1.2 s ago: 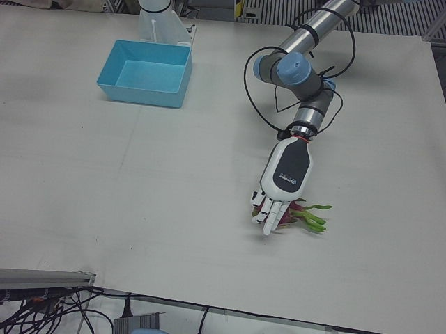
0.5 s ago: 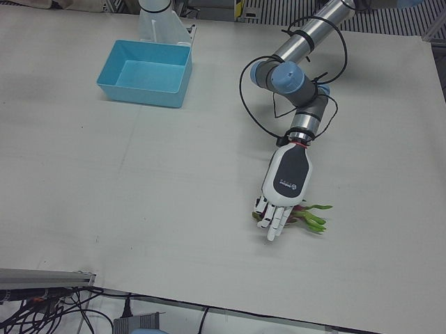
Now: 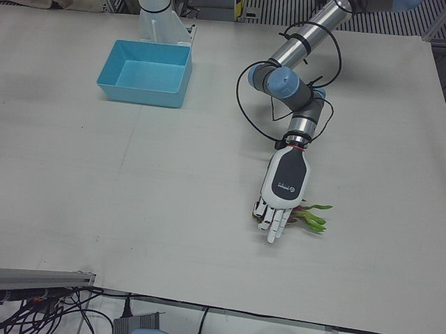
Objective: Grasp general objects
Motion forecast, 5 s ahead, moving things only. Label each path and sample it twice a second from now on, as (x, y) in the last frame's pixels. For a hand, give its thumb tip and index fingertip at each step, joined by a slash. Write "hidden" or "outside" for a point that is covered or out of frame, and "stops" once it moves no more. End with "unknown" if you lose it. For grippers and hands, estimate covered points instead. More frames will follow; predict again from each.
red dragon fruit with green leaves: (285, 214) (288, 214) (293, 213) (301, 210) (306, 206) (294, 196) (254, 170) (215, 144) (178, 114) (155, 88) (143, 69)
white five-fingered robot hand: (286, 207)/(277, 237) (290, 206)/(282, 239) (294, 205)/(287, 237) (298, 202)/(293, 229) (302, 201)/(299, 225) (289, 192)/(284, 214) (247, 166)/(234, 181) (206, 141)/(185, 149) (171, 112)/(147, 114) (150, 85)/(127, 84) (139, 65)/(118, 61)

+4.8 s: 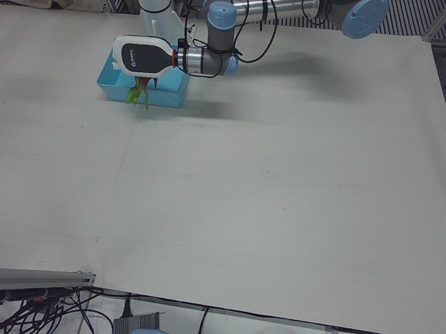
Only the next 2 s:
red dragon fruit with green leaves: (143, 74) (143, 63) (149, 65) (155, 68) (160, 70)
white five-fingered robot hand: (139, 71)/(118, 68) (138, 58)/(118, 53) (132, 47)/(110, 39) (126, 37)/(102, 25) (122, 29)/(95, 15)

